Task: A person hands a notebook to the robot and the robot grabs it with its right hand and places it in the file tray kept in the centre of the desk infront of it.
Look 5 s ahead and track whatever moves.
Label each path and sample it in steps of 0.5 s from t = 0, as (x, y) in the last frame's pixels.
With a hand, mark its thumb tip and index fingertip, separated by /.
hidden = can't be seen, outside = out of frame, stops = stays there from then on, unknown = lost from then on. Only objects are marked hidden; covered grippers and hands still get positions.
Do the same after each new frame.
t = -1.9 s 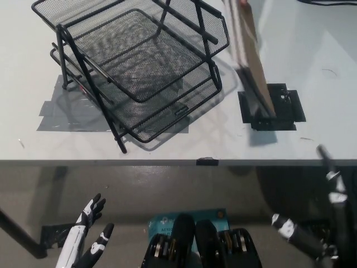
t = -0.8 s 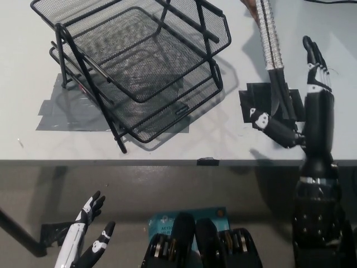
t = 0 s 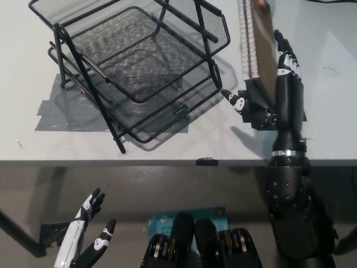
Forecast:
brown spiral notebook: (259, 54) (247, 56) (250, 63) (240, 69) (249, 65) (263, 58) (269, 57) (282, 54) (313, 32) (276, 10) (196, 10)
right robot hand: (222, 91)/(277, 30) (206, 95)/(254, 32) (185, 103)/(231, 32) (194, 116)/(232, 55) (215, 104)/(251, 52) (248, 70)/(264, 43) (262, 57)/(275, 47) (287, 44)/(302, 34) (328, 7)/(345, 6) (264, 0)/(278, 0) (176, 10)/(177, 0)
human hand: (262, 7)/(248, 17) (254, 9)/(237, 14) (257, 22)/(237, 17) (251, 28)/(231, 20) (254, 23)/(237, 16) (265, 7)/(248, 15) (269, 2)/(247, 20) (268, 6)/(247, 35) outside outside outside

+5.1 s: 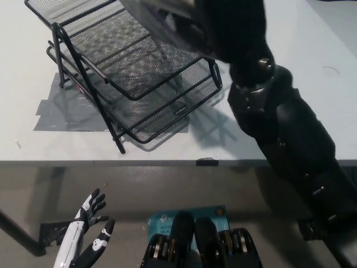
brown spiral notebook: (178, 11) (148, 55) (165, 81) (177, 82) (178, 64) (171, 50) (162, 45) (157, 40) (154, 30) (149, 33) (150, 36)
left robot hand: (113, 220)/(98, 189) (113, 219)/(99, 189) (115, 219)/(101, 188) (116, 216)/(103, 185) (117, 215)/(105, 184) (118, 214)/(105, 184) (118, 213)/(106, 182) (120, 213)/(109, 181) (122, 213)/(112, 181) stops
right robot hand: (159, 12)/(156, 0) (133, 75)/(124, 61) (159, 134)/(150, 136) (170, 134)/(162, 141) (168, 102)/(157, 103) (157, 81)/(143, 78) (147, 77)/(133, 74) (143, 75)/(129, 72) (135, 59)/(121, 52) (128, 76)/(92, 35) (135, 88)/(100, 37)

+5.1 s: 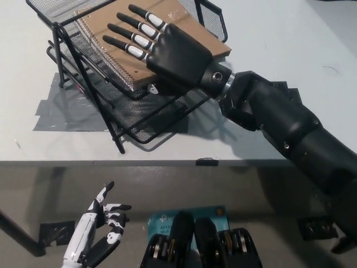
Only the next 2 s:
brown spiral notebook: (150, 37) (155, 38) (157, 40) stops
right robot hand: (137, 89)/(103, 38) (162, 84)/(134, 33) (203, 86)/(183, 36) (261, 109)/(251, 54) (288, 149)/(288, 76)

